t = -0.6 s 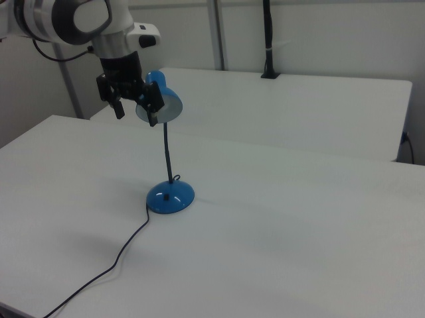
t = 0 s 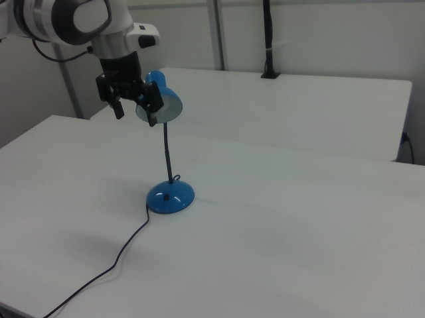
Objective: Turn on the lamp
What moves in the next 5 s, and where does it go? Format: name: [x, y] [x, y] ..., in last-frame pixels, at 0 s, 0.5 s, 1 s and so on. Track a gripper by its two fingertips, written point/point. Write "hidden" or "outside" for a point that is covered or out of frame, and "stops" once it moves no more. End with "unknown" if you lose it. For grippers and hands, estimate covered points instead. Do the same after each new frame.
gripper: [153, 125]/[123, 118] [158, 126]/[125, 122] [171, 166]/[137, 168] [164, 195]/[158, 195] [170, 196]/[170, 196] [174, 196]/[174, 196] [166, 196]/[166, 196] [166, 196]/[166, 196] [167, 194]/[167, 194] [159, 200]/[159, 199] [143, 203]/[142, 203]

